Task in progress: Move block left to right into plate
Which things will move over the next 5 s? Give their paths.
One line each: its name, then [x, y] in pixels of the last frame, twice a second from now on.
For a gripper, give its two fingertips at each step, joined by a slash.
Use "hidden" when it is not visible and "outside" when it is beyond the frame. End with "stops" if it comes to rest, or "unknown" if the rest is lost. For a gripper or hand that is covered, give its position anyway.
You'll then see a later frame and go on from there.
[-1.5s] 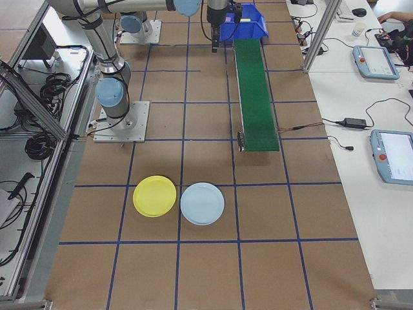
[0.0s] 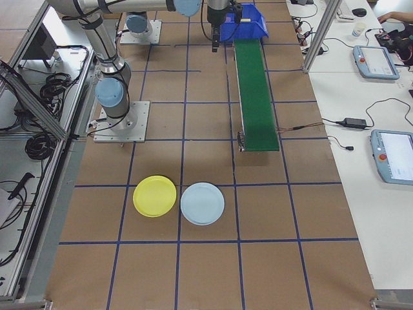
purple block: hidden hidden hidden hidden hidden hidden hidden [246, 23] [248, 35] [249, 44] [250, 48]
robot's left gripper: outside/[235, 7] [234, 13]/[235, 21] [232, 21]/[230, 28] [228, 24]/[226, 31] [229, 28]/[228, 30] [239, 2]/[239, 4] [242, 3]/[241, 6] [249, 34]/[248, 36] [251, 38]/[248, 46] [251, 26]/[250, 35] [254, 12]/[251, 21]

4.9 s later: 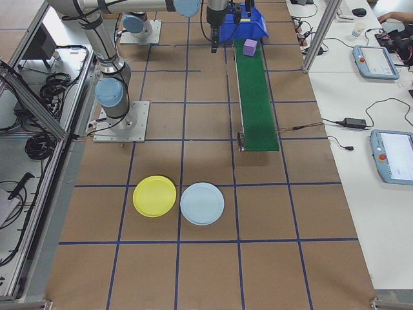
purple block: [250, 47] [250, 51] [251, 54] [252, 58] [252, 61] [253, 64] [253, 68] [254, 73] [255, 77] [255, 82] [256, 87]
yellow block: [245, 24] [245, 24] [245, 24] [245, 24] [245, 24] [245, 21] [245, 15] [245, 8] hidden hidden hidden
robot's left gripper: [254, 14]/[251, 23] [254, 14]/[251, 22] [252, 19]/[250, 27] [251, 20]/[249, 28] [251, 22]/[249, 29] [249, 30]/[248, 33] [253, 25]/[253, 27] [251, 7]/[250, 9] [247, 18]/[247, 20] [251, 30]/[251, 32] [254, 36]/[254, 38]
robot's right gripper: [212, 40]/[212, 54] [212, 40]/[212, 54] [212, 40]/[212, 54] [212, 40]/[212, 54] [212, 40]/[212, 54] [212, 41]/[211, 55] [212, 41]/[211, 55] [212, 41]/[211, 55] [212, 41]/[211, 55] [216, 45]/[215, 59] [230, 65]/[228, 80]

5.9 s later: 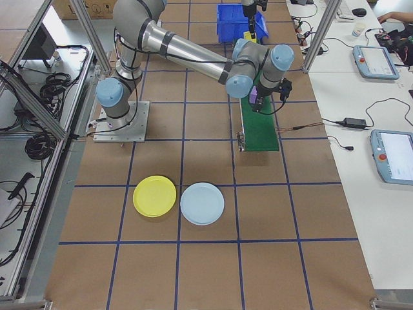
purple block: [257, 96] hidden hidden [260, 111] [260, 115] [260, 119] [247, 136] [223, 166] [205, 186] [200, 194] [204, 196]
yellow block: [250, 38] [250, 39] [250, 39] [250, 39] [249, 38] [249, 38] [247, 39] [244, 42] [244, 45] [244, 49] [245, 52]
robot's left gripper: [255, 41]/[255, 43] [255, 42]/[255, 44] [255, 42]/[255, 44] [255, 42]/[255, 44] [255, 42]/[255, 44] [256, 39]/[255, 42] [251, 38]/[250, 45] [248, 33]/[248, 40] [242, 17]/[242, 25] outside/[228, 5] outside
robot's right gripper: [257, 97]/[252, 113] [258, 101]/[252, 118] [260, 104]/[252, 121] [265, 108]/[258, 125] [268, 109]/[261, 125] [261, 121]/[260, 124] [254, 132]/[253, 135] [224, 162]/[223, 166] [199, 189]/[198, 194] [198, 193]/[194, 214] [204, 187]/[201, 209]

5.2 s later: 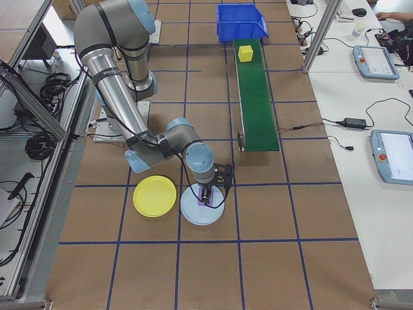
yellow block: [245, 54] [246, 57] [247, 61] [248, 65] [248, 69] [249, 74] [250, 79] [250, 84] [251, 88] [251, 93] [252, 98]
robot's right gripper: [207, 181]/[204, 202] [233, 144]/[234, 164] [246, 124]/[248, 142] [250, 111]/[251, 128] [251, 99]/[252, 118] [254, 92]/[255, 110] [254, 90]/[255, 109] stops

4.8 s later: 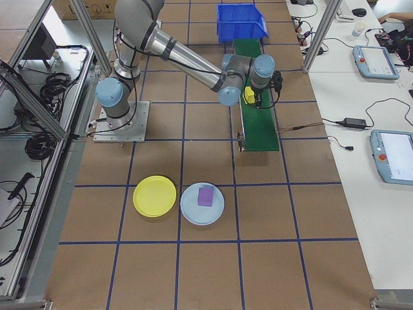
yellow block: [252, 96] [253, 101] [255, 107] [256, 113] [223, 138] [189, 163] [165, 182] [162, 185] [160, 188] stops
robot's right gripper: [255, 89]/[256, 106] [252, 94]/[253, 110] [251, 111]/[252, 119] [253, 122]/[253, 125] [229, 140]/[229, 145] [182, 167]/[182, 172] [158, 183]/[156, 190] [157, 180]/[150, 200] [159, 179]/[151, 200] [195, 151]/[190, 169] [220, 95]/[217, 110]

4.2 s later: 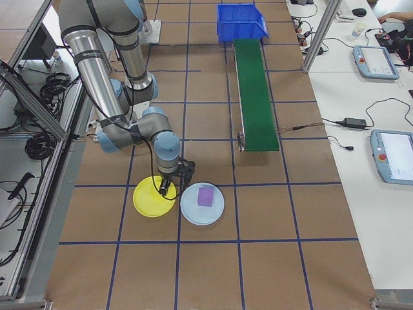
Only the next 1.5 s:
robot's right gripper: [172, 172]/[166, 192] [211, 126]/[207, 142] [219, 70]/[218, 83] [211, 42]/[212, 55]

